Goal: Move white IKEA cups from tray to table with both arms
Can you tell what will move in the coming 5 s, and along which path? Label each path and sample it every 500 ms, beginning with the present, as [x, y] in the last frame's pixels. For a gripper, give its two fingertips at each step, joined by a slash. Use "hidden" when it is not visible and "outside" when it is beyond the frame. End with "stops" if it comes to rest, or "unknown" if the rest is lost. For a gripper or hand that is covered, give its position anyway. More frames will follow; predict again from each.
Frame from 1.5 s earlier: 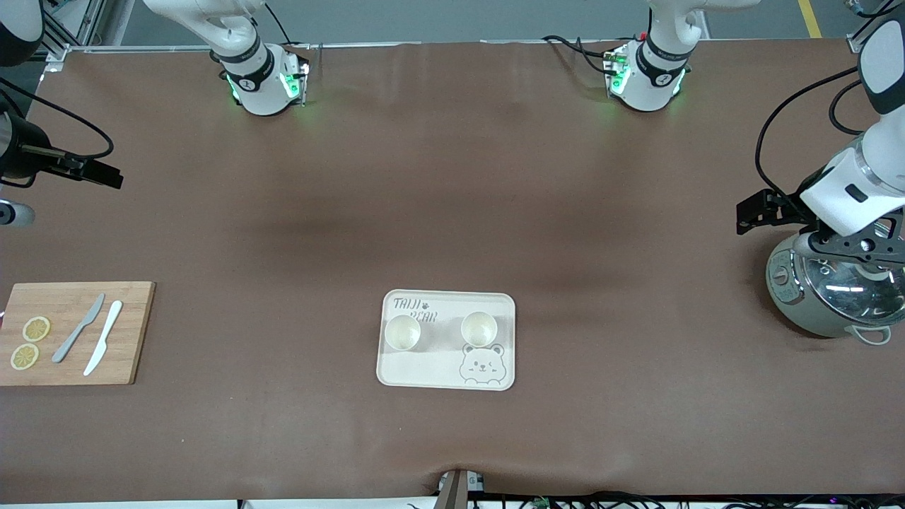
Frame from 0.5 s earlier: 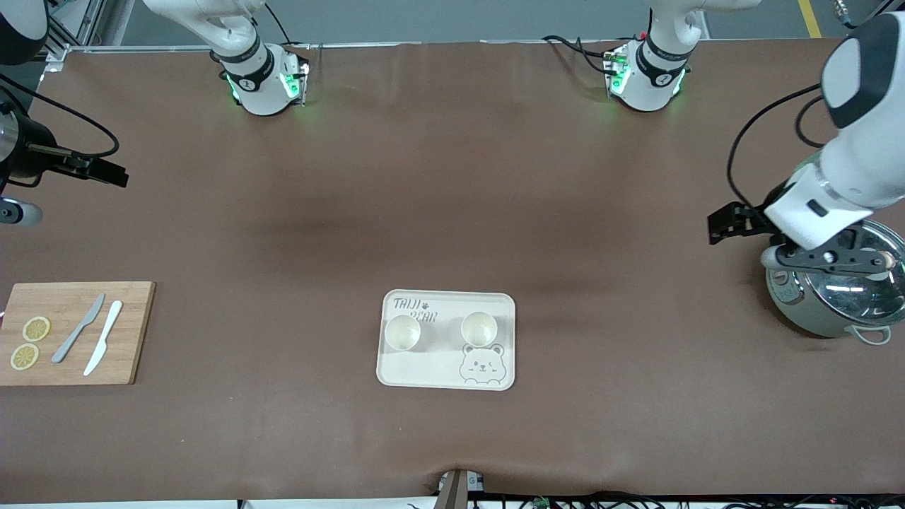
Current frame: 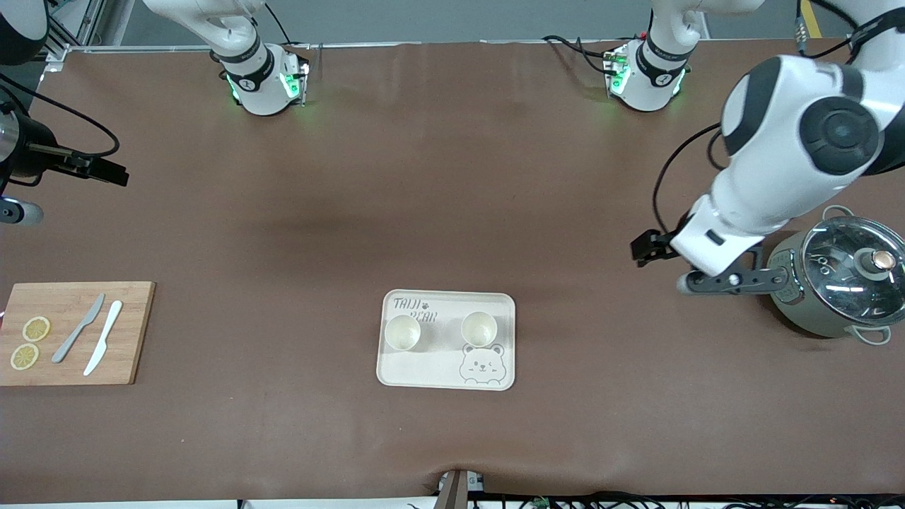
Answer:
robot's left gripper: [642, 261]/[694, 261] [588, 287]/[639, 290] [537, 301]/[583, 308] [507, 310]/[550, 317] [485, 319]/[527, 326] [478, 325]/[518, 332] [476, 329]/[516, 336] [475, 332]/[515, 339] [475, 334]/[515, 340] [476, 334]/[515, 341] [482, 336]/[506, 340]
robot's right gripper: [69, 166]/[125, 180] [72, 166]/[129, 179] [74, 166]/[130, 179] [72, 146]/[128, 160] [77, 142]/[133, 156] [82, 142]/[138, 156] stops

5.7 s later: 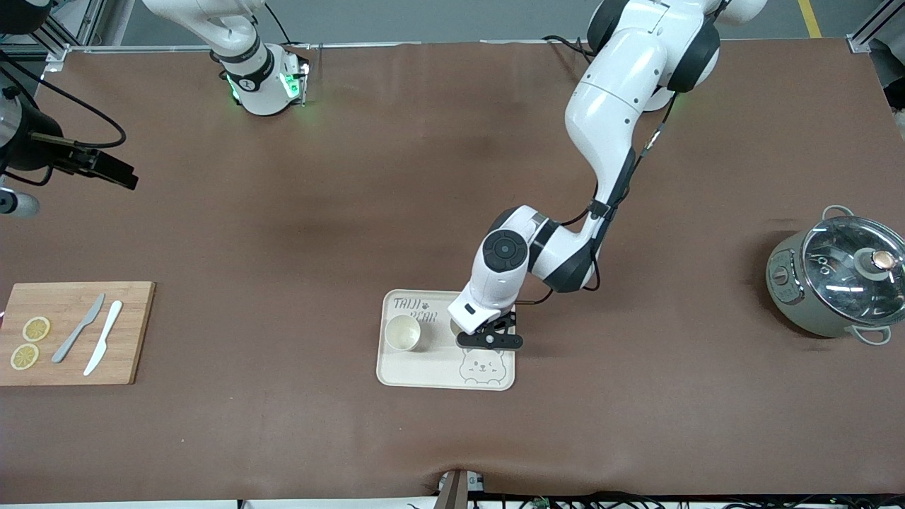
white cup: hidden hidden hidden [583, 300] [603, 285] [619, 277] [634, 270] [637, 263] [632, 256] [631, 255] [640, 255]
robot's left gripper: [480, 330]/[481, 330] [503, 336]/[504, 336] [538, 326]/[539, 326] [597, 306]/[599, 306] [615, 293]/[617, 293] [630, 284]/[631, 285] [648, 279]/[650, 280] [650, 272]/[652, 272] [642, 265]/[644, 266] [641, 263]/[642, 263] [650, 263]/[652, 264]
robot's right gripper: [79, 170]/[134, 184] [68, 188]/[126, 197] [66, 204]/[123, 212] [175, 225]/[224, 240] [255, 261]/[297, 282] [308, 283]/[342, 308] [344, 296]/[375, 322] [357, 304]/[385, 330] [365, 304]/[392, 330] [370, 306]/[397, 331] [373, 307]/[400, 332]

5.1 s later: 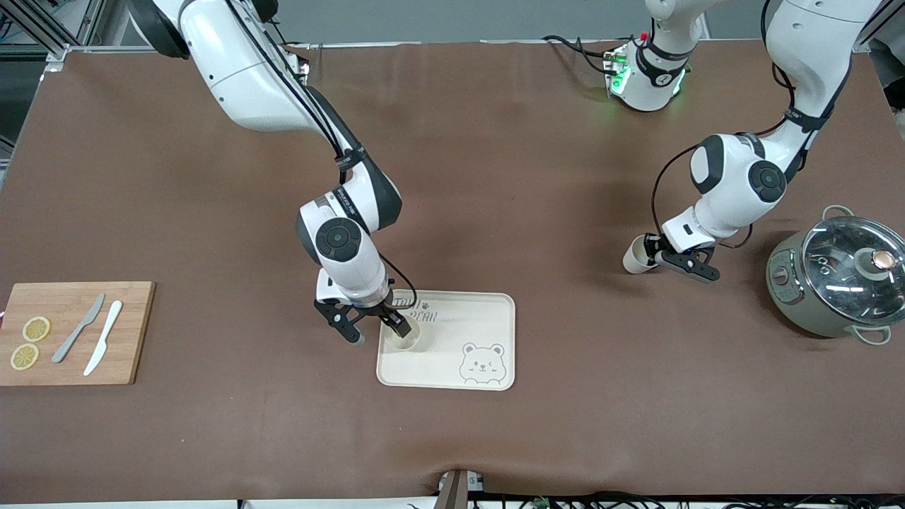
white cup: [403, 332] [403, 332] [403, 332] [402, 330] [400, 328] [394, 328] [357, 304] [240, 262] [173, 254] [173, 271] [199, 293]
robot's left gripper: [650, 263]/[651, 264] [649, 263]/[650, 264] [645, 264]/[654, 269] [637, 260]/[665, 273] [642, 260]/[670, 273] [652, 252]/[682, 265] [660, 249]/[694, 264] [675, 258]/[720, 272] [692, 275]/[739, 288] [707, 281]/[757, 289] [702, 285]/[751, 292]
robot's right gripper: [374, 307]/[401, 332] [381, 306]/[407, 330] [381, 308]/[405, 331] [390, 318]/[398, 325] [393, 322]/[394, 323] [388, 322]/[389, 323] [344, 297]/[345, 298] [232, 256]/[234, 256] [140, 247]/[142, 247] [163, 271]/[164, 271] [188, 296]/[189, 296]

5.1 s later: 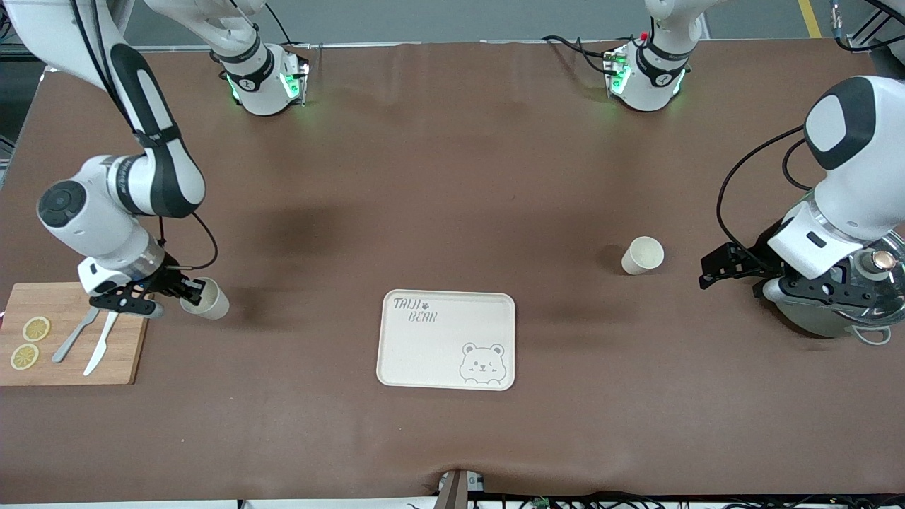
white cup: [205, 298] [215, 308] [222, 313] [225, 317] stops
robot's left gripper: [702, 285]/[752, 292] [685, 284]/[736, 291] [682, 280]/[734, 287] [697, 265]/[752, 271] [717, 246]/[774, 253] [718, 234]/[774, 241] [718, 234]/[774, 241] [711, 233]/[766, 241] [702, 237]/[757, 245] stops
robot's right gripper: [195, 302]/[196, 302] [207, 313]/[208, 313] [212, 317]/[214, 317] [215, 320]/[216, 321] [214, 321]/[219, 322] [197, 321]/[227, 325] [168, 298]/[207, 304] [117, 242]/[163, 248] [59, 210]/[111, 216] [41, 199]/[98, 205] [56, 202]/[117, 206]

